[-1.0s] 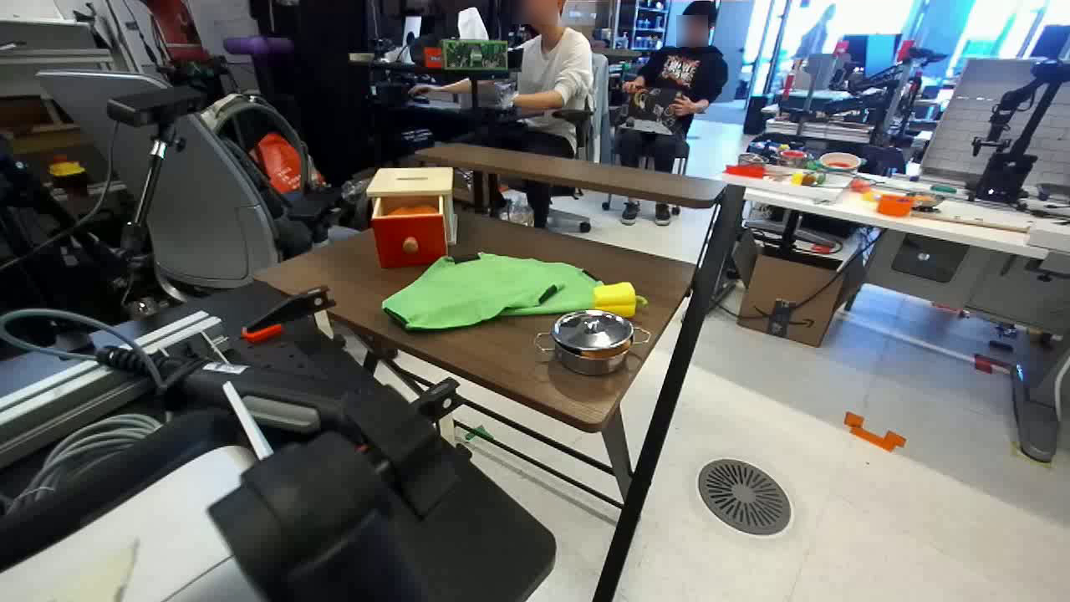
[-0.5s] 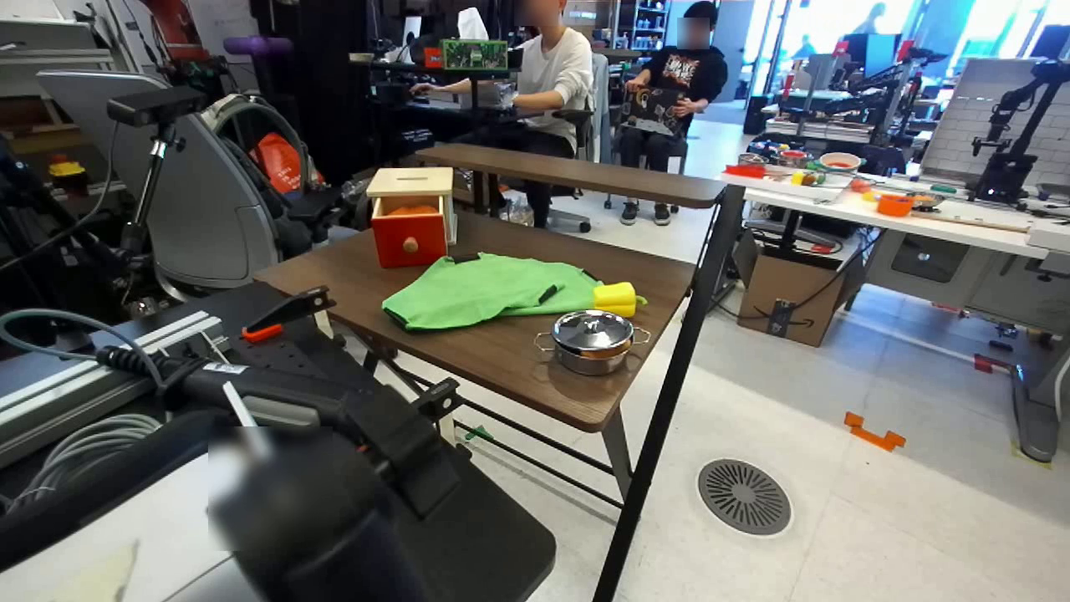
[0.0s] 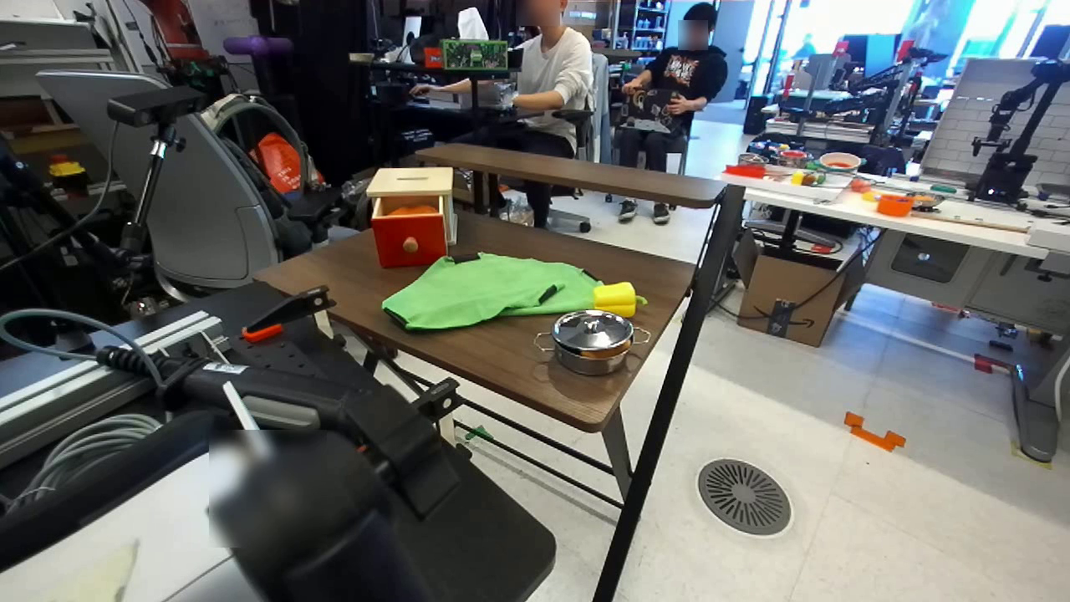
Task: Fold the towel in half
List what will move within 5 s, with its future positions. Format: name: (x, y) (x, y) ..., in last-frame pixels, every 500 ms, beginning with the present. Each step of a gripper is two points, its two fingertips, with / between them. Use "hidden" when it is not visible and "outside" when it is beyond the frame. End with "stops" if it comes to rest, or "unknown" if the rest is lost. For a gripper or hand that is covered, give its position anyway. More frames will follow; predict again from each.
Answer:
gripper: (288, 32)/(266, 19) (293, 39)/(268, 28) (371, 115)/(327, 112) (406, 161)/(364, 161) (386, 181)/(342, 176) (366, 213)/(316, 205) (365, 214)/(315, 206) (376, 230)/(317, 222) (393, 257)/(329, 250) (407, 278)/(342, 278) (416, 292)/(354, 295)

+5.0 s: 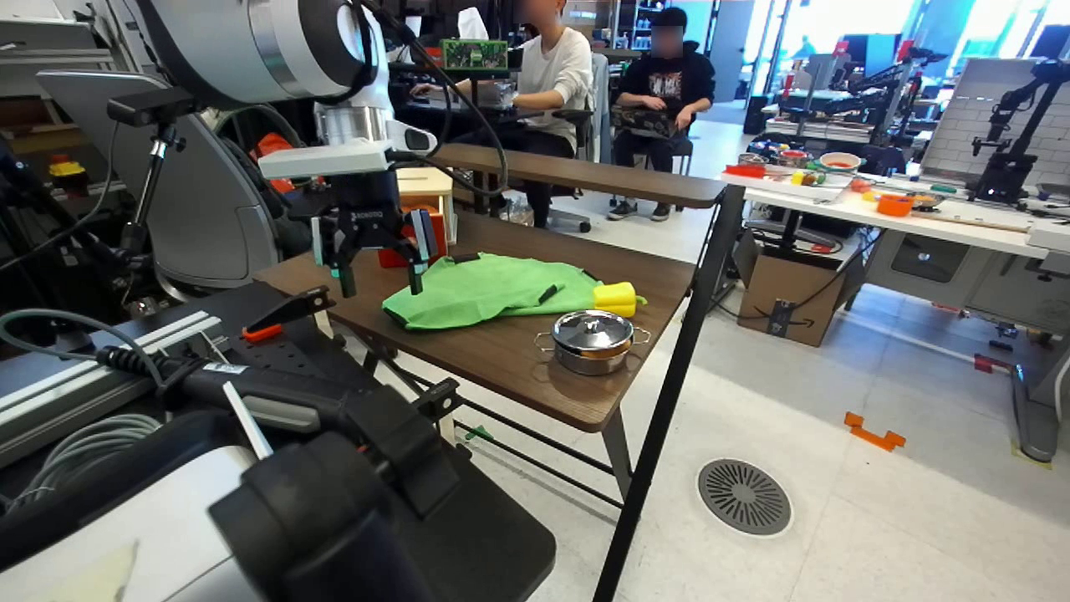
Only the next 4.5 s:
green towel: (488, 291) (488, 291) (488, 291) (491, 291) (500, 287) (510, 283) (517, 281) (522, 282) stops
gripper: (416, 292)/(354, 295) (428, 302)/(370, 306) (415, 316)/(383, 318) (397, 310)/(396, 310) (414, 276)/(413, 276) (468, 244)/(466, 244) (503, 246)/(502, 246) (531, 266)/(530, 266) (540, 285)/(539, 285) (552, 287)/(525, 282)

